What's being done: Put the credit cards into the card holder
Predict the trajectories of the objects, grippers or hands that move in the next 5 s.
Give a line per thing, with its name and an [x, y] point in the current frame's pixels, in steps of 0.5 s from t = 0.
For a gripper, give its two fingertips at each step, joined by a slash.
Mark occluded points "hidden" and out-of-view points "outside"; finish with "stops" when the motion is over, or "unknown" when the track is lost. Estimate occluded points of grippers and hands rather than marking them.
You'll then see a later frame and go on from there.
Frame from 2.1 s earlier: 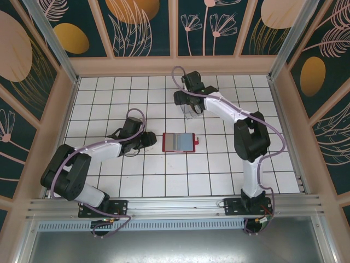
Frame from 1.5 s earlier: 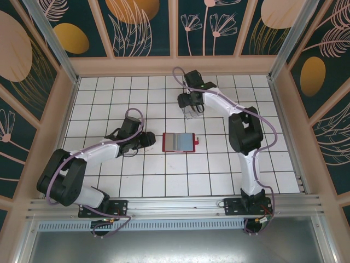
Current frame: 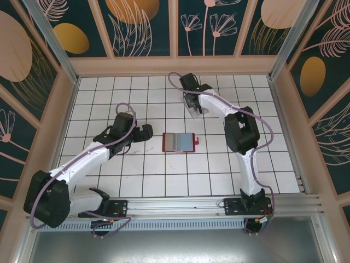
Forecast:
blue credit card: hidden hidden hidden hidden [188, 132] [185, 142] [183, 143] [181, 143] [178, 143] [176, 143] [175, 142]
clear plastic card stand: [195, 106] [199, 106] [200, 104] [202, 103] stops
robot's left gripper: [131, 133]/[149, 130] [129, 132]/[147, 128] [128, 133]/[146, 129] [130, 132]/[144, 127] [142, 143]/[156, 139] [153, 149]/[165, 147] [156, 148]/[163, 147] [157, 148]/[162, 146] stops
robot's right gripper: [194, 101]/[205, 96] [199, 98]/[201, 97] [199, 99]/[199, 99] [197, 99]/[197, 99] [191, 133]/[192, 133] [187, 141]/[187, 141] [186, 143]/[186, 143] [184, 140]/[184, 140] [182, 139]/[182, 139] [178, 141]/[179, 141] [178, 142]/[178, 142]

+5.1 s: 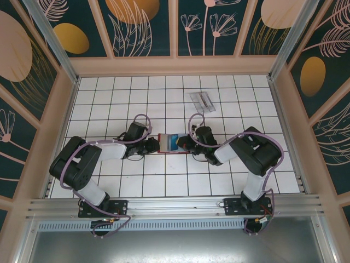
robot's right gripper: [177, 142]/[177, 142] [176, 142]/[176, 142] [175, 141]/[177, 142] [175, 139]/[178, 141] [171, 140]/[178, 142] [166, 143]/[173, 143] [167, 144]/[174, 143] [166, 145]/[173, 143] [168, 142]/[175, 141] [189, 132]/[199, 132] [195, 138]/[202, 139]

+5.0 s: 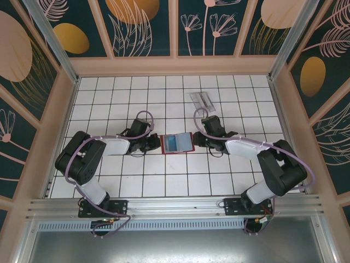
red card holder: [177, 144] [178, 144] [175, 144] [178, 145] [179, 145] [181, 145] [182, 146] [183, 146] stops
robot's left gripper: [160, 144]/[160, 144] [161, 144]/[161, 144] [164, 138]/[165, 138] [171, 142]/[171, 142] [170, 145]/[170, 145] [174, 143]/[175, 143] [173, 144]/[174, 144] [178, 142]/[180, 141] [179, 144]/[181, 143] stops
robot's right gripper: [195, 138]/[201, 139] [193, 139]/[193, 139] [180, 144]/[180, 144] [184, 146]/[184, 146] [187, 144]/[190, 145] [189, 144]/[193, 146] [187, 141]/[191, 142] [193, 141]/[193, 141] [194, 143]/[197, 143] [195, 144]/[195, 144] [192, 145]/[193, 145]

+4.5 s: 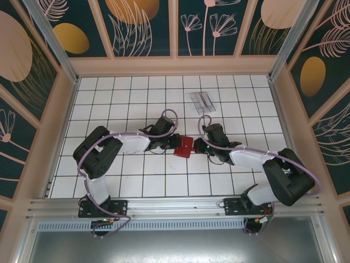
robot's right gripper: [195, 144]/[195, 145] [193, 145]/[193, 145] [187, 145]/[189, 146] [188, 146]/[190, 146] [187, 146]/[188, 146] [183, 147]/[185, 147] [186, 146]/[188, 146] [185, 147]/[191, 147] [189, 147]/[192, 147] stops

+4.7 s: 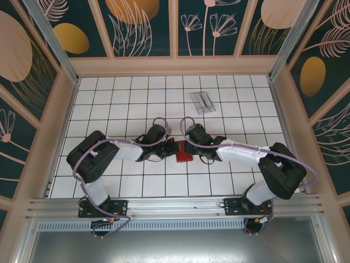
robot's right gripper: [187, 146]/[193, 146] [188, 146]/[193, 145] [189, 146]/[192, 146] [191, 147]/[191, 147] [188, 147]/[188, 147] [187, 148]/[187, 148] [186, 148]/[187, 148] [186, 148]/[186, 148] [185, 148]/[185, 148] [185, 148]/[185, 148] [189, 150]/[189, 150]

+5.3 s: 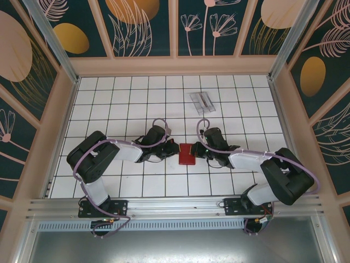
red card holder: [187, 154] [187, 154] [187, 154] [187, 154] [187, 154] [187, 154] [186, 155] [186, 156] [186, 157] [185, 159] [178, 155]
robot's left gripper: [180, 150]/[180, 150] [180, 150]/[180, 150] [180, 150]/[180, 150] [180, 150]/[180, 150] [180, 150]/[180, 150] [180, 150]/[180, 150] [179, 149]/[179, 149] [179, 149]/[179, 149] [178, 151]/[182, 150] [178, 152]/[181, 151] [165, 155]/[171, 153]
robot's right gripper: [191, 149]/[191, 149] [189, 151]/[189, 151] [190, 151]/[190, 151] [190, 151]/[190, 151] [189, 150]/[189, 151] [189, 153]/[189, 153] [188, 151]/[188, 151] [188, 151]/[188, 151] [189, 155]/[189, 155] [187, 155]/[187, 155] [178, 147]/[178, 147]

